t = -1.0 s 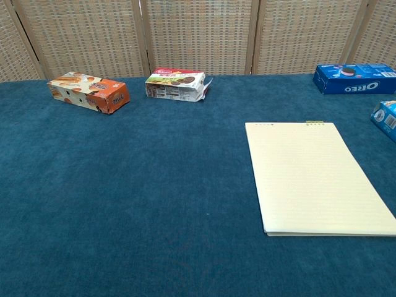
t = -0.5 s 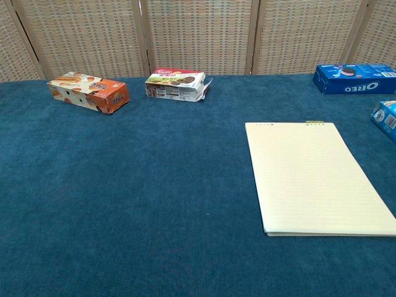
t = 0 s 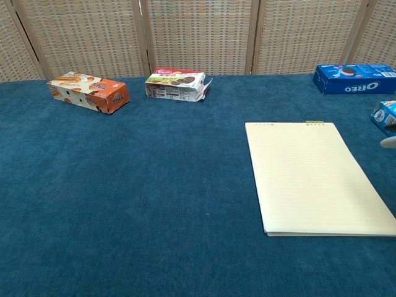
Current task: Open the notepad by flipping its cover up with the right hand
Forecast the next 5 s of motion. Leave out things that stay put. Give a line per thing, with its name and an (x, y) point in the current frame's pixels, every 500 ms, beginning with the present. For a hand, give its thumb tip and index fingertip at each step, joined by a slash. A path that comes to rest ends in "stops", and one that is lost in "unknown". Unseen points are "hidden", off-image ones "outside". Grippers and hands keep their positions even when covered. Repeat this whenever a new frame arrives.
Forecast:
notepad with cream cover: (313, 182) (313, 182) (313, 182) (313, 181) (310, 177) (304, 170) (299, 165) (299, 165) (299, 168) (310, 186) (324, 228)
five-fingered robot hand: (395, 213)/(381, 144) (391, 228)/(350, 168) (377, 236)/(327, 185) (372, 236)/(322, 189) (367, 227)/(325, 189) (358, 210)/(323, 182) (343, 194)/(312, 168) (312, 159)/(286, 137) (314, 154)/(302, 142) (341, 167)/(327, 152) (382, 203)/(362, 186)

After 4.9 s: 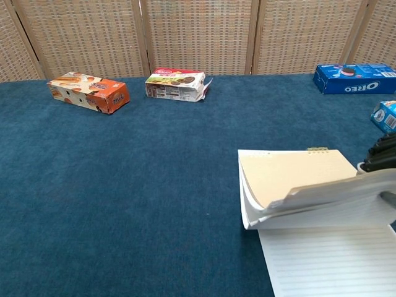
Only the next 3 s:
notepad with cream cover: (324, 225) (323, 248) (326, 237) (324, 198) (319, 182) (312, 187) (307, 208)
five-fingered robot hand: (380, 194)/(359, 178) (395, 259)/(383, 238) (395, 202)/(379, 177) (368, 125)/(371, 100) (348, 85)/(357, 67) (325, 101)/(331, 71) (322, 65)/(322, 16)

